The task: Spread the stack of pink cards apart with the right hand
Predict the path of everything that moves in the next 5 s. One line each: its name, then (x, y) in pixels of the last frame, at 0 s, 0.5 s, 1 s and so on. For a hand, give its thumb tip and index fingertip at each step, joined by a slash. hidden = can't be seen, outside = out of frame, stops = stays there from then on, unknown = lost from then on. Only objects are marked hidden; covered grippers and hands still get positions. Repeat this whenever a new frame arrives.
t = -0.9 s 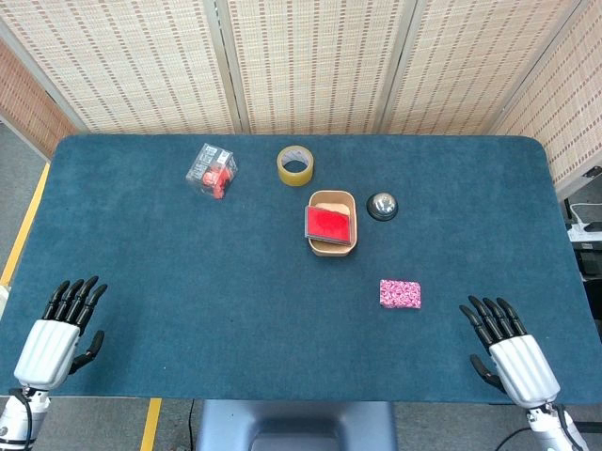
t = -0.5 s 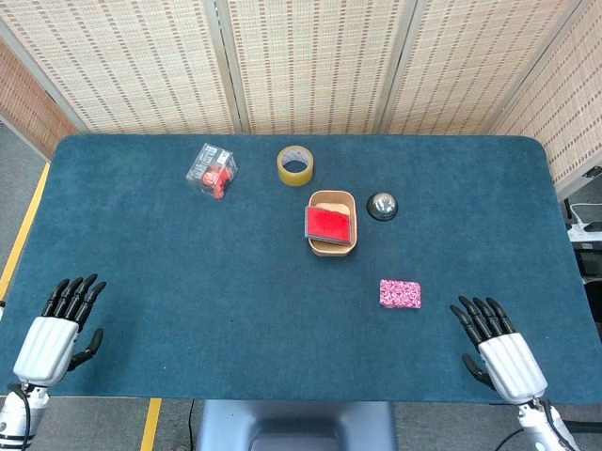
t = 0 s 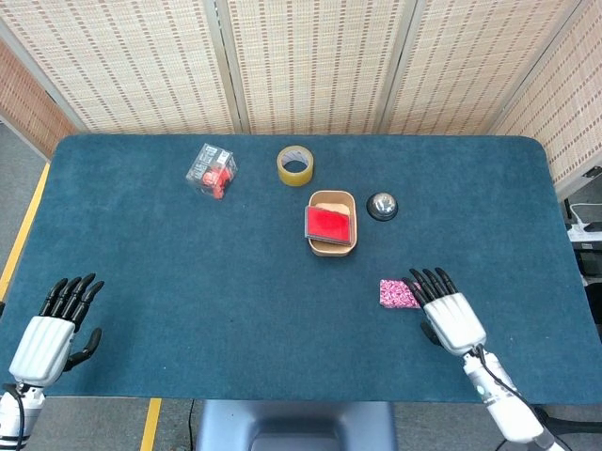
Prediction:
pink patterned card: (400, 294) (400, 294) (400, 294) (400, 293) (399, 293) (397, 292) (381, 298) (353, 316) (346, 320) stops
right robot hand: (423, 324)/(404, 278) (412, 315)/(392, 273) (403, 308)/(388, 272) (403, 307)/(389, 273) (404, 306)/(390, 274) (402, 306)/(389, 274) (388, 311)/(372, 280) (361, 327)/(341, 299) (358, 332)/(336, 298) (392, 314)/(371, 274) (399, 308)/(381, 270)

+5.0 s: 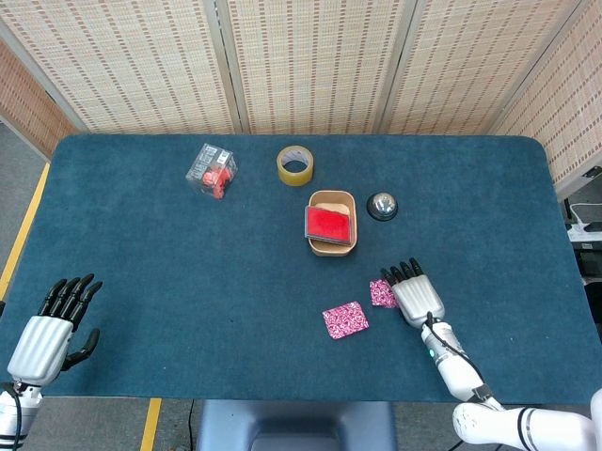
pink patterned card: (391, 293) (391, 293) (392, 294) (392, 295) (392, 295) (391, 293) (389, 312) (393, 341) (401, 354) stops
right robot hand: (399, 308)/(381, 270) (397, 306)/(383, 275) (397, 307)/(383, 277) (397, 308)/(383, 278) (396, 308)/(382, 278) (396, 306)/(381, 276) (396, 325)/(379, 295) (400, 353)/(381, 325) (408, 365)/(385, 333) (421, 361)/(397, 319) (440, 355)/(422, 308)

